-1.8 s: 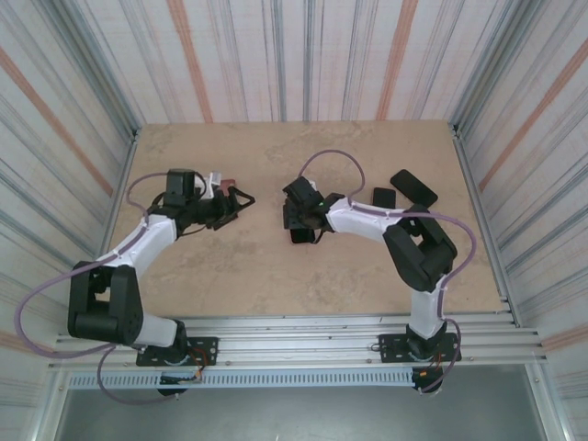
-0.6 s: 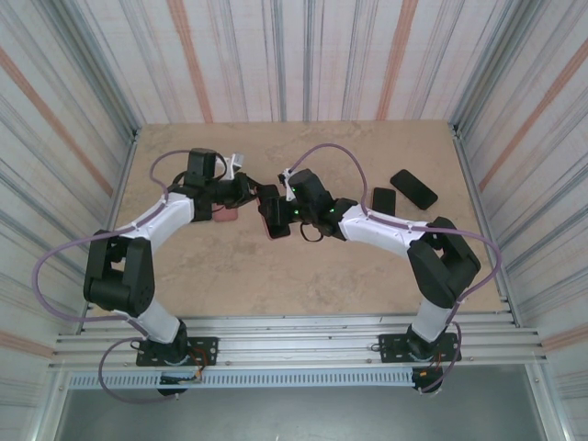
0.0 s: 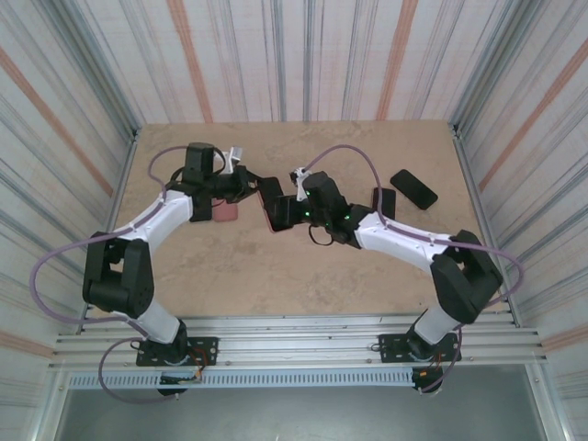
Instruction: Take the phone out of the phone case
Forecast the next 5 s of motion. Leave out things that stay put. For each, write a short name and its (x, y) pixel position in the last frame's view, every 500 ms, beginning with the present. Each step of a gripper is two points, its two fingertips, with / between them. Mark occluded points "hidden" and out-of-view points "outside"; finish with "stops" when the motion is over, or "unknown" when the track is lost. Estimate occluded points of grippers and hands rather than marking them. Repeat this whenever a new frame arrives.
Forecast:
black phone with blue edge: (275, 204) (273, 177) (271, 170) (269, 165) (267, 162) (267, 162) (267, 162) (266, 159) stops
pink phone case: (274, 205) (272, 178) (271, 171) (269, 166) (267, 163) stops
robot's left gripper: (265, 184)/(267, 183) (257, 161)/(258, 160) (253, 156)/(253, 154) (248, 153)/(249, 150) (247, 149)/(247, 147) stops
robot's right gripper: (266, 207)/(288, 203) (273, 211)/(287, 213) (270, 198)/(275, 201) (272, 193)/(274, 195) (272, 192)/(274, 194) (271, 191)/(273, 192) (272, 189)/(274, 191) (275, 190)/(277, 191) (268, 192)/(271, 193) (270, 186)/(272, 187) (271, 187)/(272, 188)

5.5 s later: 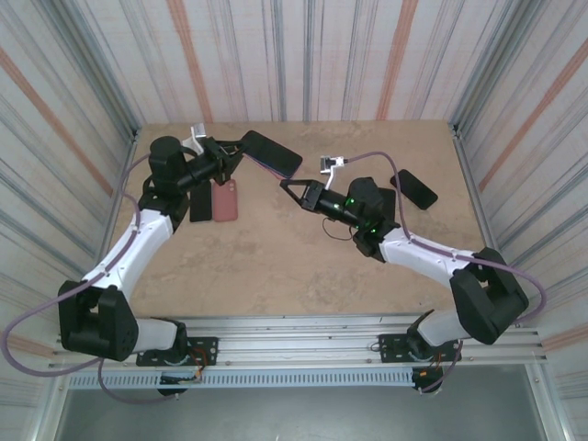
black phone with blue edge: (271, 153) (272, 154) (269, 164) (266, 172) (266, 177) (266, 177) (266, 180) (266, 182) stops
pink phone case: (270, 156) (271, 156) (268, 164) (266, 172) (266, 176) (266, 176) (266, 179) (266, 181) stops
robot's left gripper: (248, 146)/(248, 144) (249, 144)/(250, 142) (252, 145)/(252, 146) (252, 155)/(252, 157) (252, 158)/(252, 160) (252, 158)/(252, 160) (252, 160)/(252, 162) (253, 162)/(253, 164) (253, 166)/(253, 168) stops
robot's right gripper: (283, 183)/(284, 184) (295, 186)/(302, 186) (304, 192)/(313, 182) (287, 198)/(290, 189) (288, 206)/(288, 199) (287, 209)/(287, 203) (286, 209)/(286, 205) (287, 212)/(287, 208) stops

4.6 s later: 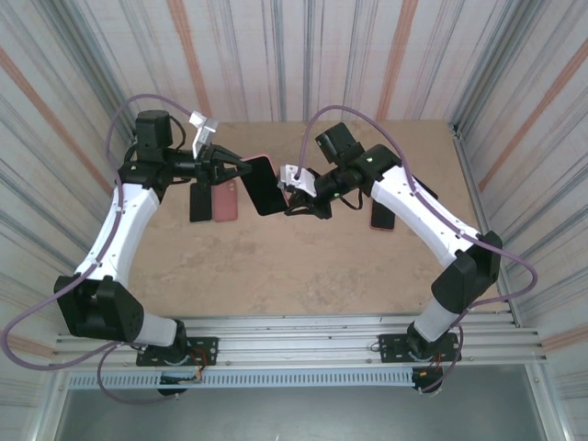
black phone with blue edge: (264, 186) (265, 187) (265, 188) (266, 189) (269, 184) (273, 180) (275, 178) (276, 178) (280, 169) (285, 160) (281, 158)
pink phone case: (266, 185) (266, 186) (267, 187) (268, 188) (270, 184) (273, 181) (275, 179) (276, 180) (281, 172) (286, 163) (282, 161)
robot's left gripper: (251, 167)/(251, 169) (251, 166)/(251, 168) (252, 165)/(252, 167) (256, 166)/(255, 168) (259, 161)/(259, 161) (260, 158)/(260, 156) (262, 158)/(262, 157) (262, 158)/(263, 152) (254, 165)/(258, 152) (259, 189)/(263, 172) (273, 194)/(275, 180)
robot's right gripper: (286, 214)/(286, 211) (285, 214)/(285, 211) (284, 211)/(284, 207) (276, 197)/(277, 189) (278, 202)/(282, 196) (282, 198)/(286, 198) (285, 195)/(285, 196) (286, 192)/(286, 192) (288, 185)/(288, 186) (291, 177)/(291, 178) (286, 172)/(286, 173)

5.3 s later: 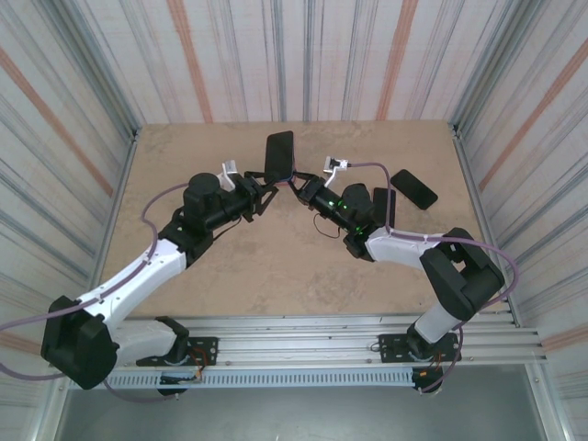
black phone with blue edge: (279, 156) (281, 157) (280, 154) (278, 150) (273, 157) (262, 172) (251, 187) (253, 194) (256, 195) (258, 198) (259, 201)
pink phone case: (280, 160) (282, 161) (281, 159) (280, 157) (282, 162) (286, 172) (290, 181) (290, 187) (289, 193) (286, 194) (283, 195)
robot's left gripper: (276, 188)/(278, 175) (279, 182)/(280, 170) (272, 174)/(272, 164) (275, 159)/(275, 157) (278, 157)/(278, 155) (250, 166)/(250, 164) (247, 197)/(247, 195) (253, 204)/(254, 203) (255, 202)/(258, 195) (248, 212)/(258, 197) (241, 211)/(253, 195)
robot's right gripper: (285, 173)/(285, 174) (285, 173)/(285, 173) (282, 171)/(283, 172) (282, 169)/(282, 170) (293, 175)/(294, 176) (298, 184)/(299, 185) (294, 195)/(295, 196) (292, 202)/(294, 203) (292, 205)/(294, 206) (290, 206)/(292, 207) (287, 203)/(289, 204)

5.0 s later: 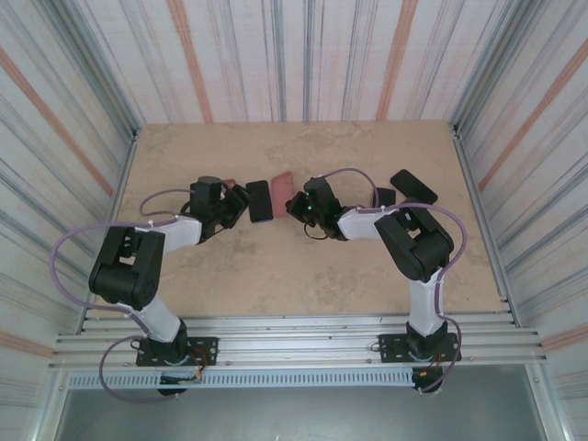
robot's left gripper: (241, 210)/(253, 194) (247, 204)/(260, 189) (244, 205)/(259, 191) (244, 203)/(261, 190) (243, 197)/(261, 185) (251, 205)/(270, 193) (267, 207)/(284, 194) stops
robot's right gripper: (288, 204)/(289, 205) (287, 208)/(289, 209) (283, 208)/(285, 209) (283, 205)/(292, 210) (287, 206)/(301, 212) (339, 194)/(366, 202) (374, 207)/(404, 214) (370, 205)/(396, 209) stops

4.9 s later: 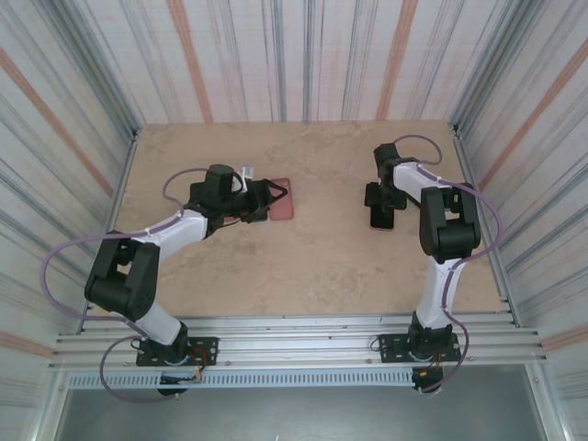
black phone: (382, 209) (384, 212) (365, 195) (351, 195) (336, 196) (325, 187) (317, 172) (311, 159) (307, 150) (305, 144) (303, 140)
pink phone case: (382, 209) (384, 213) (365, 196) (350, 196) (336, 196) (325, 188) (316, 173) (310, 160) (306, 151) (304, 145) (302, 141)
robot's left gripper: (270, 207)/(286, 192) (271, 200)/(287, 186) (292, 190)/(307, 179) (318, 176)/(330, 173) (322, 182)/(328, 181) (326, 180)/(328, 180) (308, 161)/(310, 160) (299, 148)/(300, 146) (294, 140)/(294, 138) (290, 136)/(290, 134) (287, 127)/(287, 125)
robot's right gripper: (371, 205)/(393, 207) (372, 207)/(394, 210) (353, 191)/(374, 192) (329, 192)/(349, 190) (321, 192)/(340, 189) (319, 193)/(339, 189) (326, 192)/(346, 192) (318, 193)/(327, 198) (315, 177)/(319, 181) (313, 172)/(315, 174) (312, 169)/(313, 172)

